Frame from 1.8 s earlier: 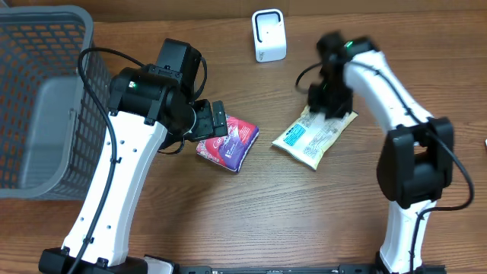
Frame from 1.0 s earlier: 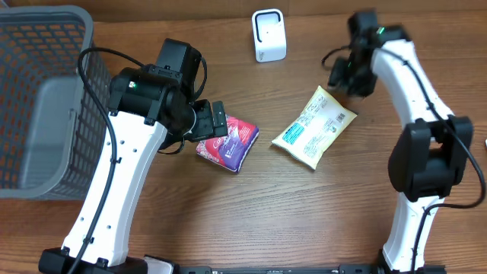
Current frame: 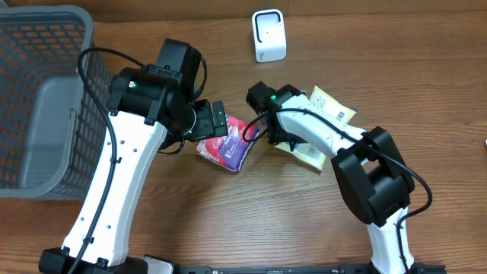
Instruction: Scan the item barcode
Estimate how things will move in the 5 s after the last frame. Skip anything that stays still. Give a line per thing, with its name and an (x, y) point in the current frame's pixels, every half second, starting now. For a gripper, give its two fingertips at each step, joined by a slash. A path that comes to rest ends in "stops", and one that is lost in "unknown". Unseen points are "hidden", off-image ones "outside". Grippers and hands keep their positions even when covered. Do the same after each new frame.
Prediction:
yellow snack bag: (316, 129) (336, 123) (329, 102) (293, 81) (287, 93) (298, 110) (300, 112) (295, 109) (296, 95) (308, 105) (309, 106)
robot's right gripper: (288, 137)/(321, 136) (317, 134)/(350, 137) (344, 139)/(344, 139) (285, 94)/(285, 94) (264, 129)/(264, 129) (328, 113)/(349, 123) (310, 118)/(340, 120) (306, 126)/(310, 127) (303, 85)/(303, 85) (314, 109)/(340, 116) (295, 118)/(323, 122)

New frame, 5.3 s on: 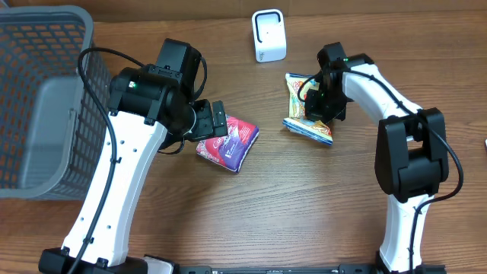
yellow snack bag: (310, 107) (302, 52) (275, 41) (263, 43) (324, 59) (396, 81) (469, 103) (483, 108) stops
robot's right gripper: (313, 122)/(314, 122) (306, 53)/(307, 54) (256, 65)/(256, 66) (266, 55)/(267, 55) (290, 50)/(290, 51) (477, 71)/(478, 72) outside outside (301, 79)/(319, 74) (236, 129)/(248, 125) (248, 133)/(249, 133)

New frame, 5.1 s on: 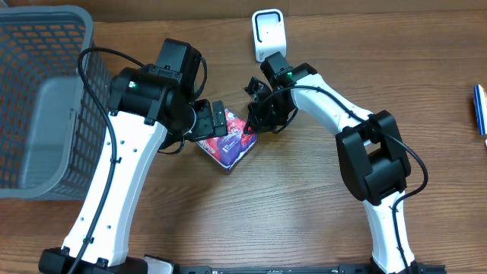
purple and pink Carefree pack: (227, 139) (307, 106) (338, 133) (347, 141) (332, 138) (314, 135) (303, 131) (291, 128) (282, 124) stops
robot's right gripper: (248, 133)/(249, 133) (330, 104)/(330, 104) (357, 130)/(357, 130) (367, 136)/(371, 136) (317, 128)/(348, 132) (269, 116)/(296, 120) (311, 103)/(343, 111) (331, 135)/(334, 136) (304, 132)/(304, 132) (299, 103)/(328, 107) (230, 113)/(256, 102)

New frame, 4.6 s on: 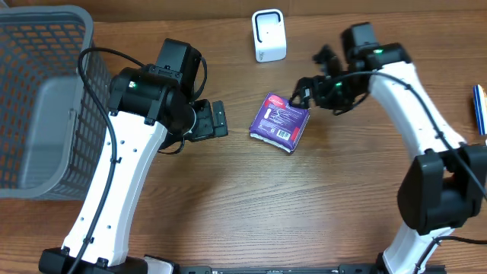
purple and pink Carefree pack: (279, 123) (279, 123) (297, 126) (306, 126) (307, 126) (303, 128) (299, 128) (295, 127) (291, 126) (289, 128) (287, 130)
robot's right gripper: (288, 106)/(317, 105) (224, 116)/(249, 106) (254, 141)/(280, 132) (273, 132)/(300, 119) (281, 130)/(301, 121) (293, 128)/(296, 127) (268, 99)/(269, 99) (290, 112)/(295, 115) (308, 105)/(336, 104) (297, 122)/(314, 117) (294, 119)/(305, 115)

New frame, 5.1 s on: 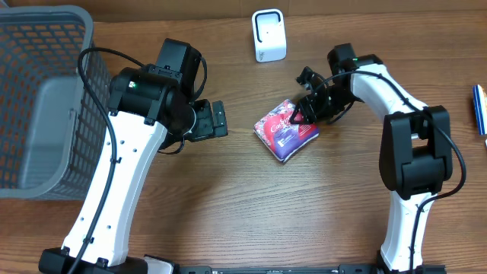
purple and pink Carefree pack: (286, 130) (275, 64) (269, 24) (267, 20) (303, 28) (456, 35) hidden hidden hidden hidden hidden
robot's right gripper: (292, 122)/(300, 120) (290, 67)/(290, 67) (289, 19)/(289, 19) (288, 29)/(288, 29) (300, 25)/(300, 25) outside outside outside outside (413, 151)/(436, 189) (398, 138)/(425, 169)

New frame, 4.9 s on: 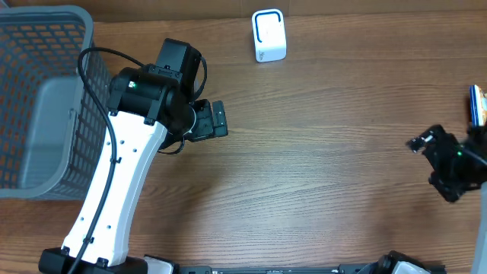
robot's left gripper: (179, 139)/(221, 129) (179, 139)/(221, 129) (179, 139)/(221, 129) (179, 139)/(221, 129) (179, 139)/(221, 129) (179, 139)/(221, 129) (179, 139)/(221, 129) (179, 139)/(221, 129) (179, 139)/(221, 129) (179, 140)/(221, 130) (175, 140)/(216, 140)
robot's right gripper: (406, 145)/(432, 179) (354, 137)/(385, 146) (362, 152)/(393, 156) (355, 157)/(391, 152) (364, 154)/(405, 152) stops

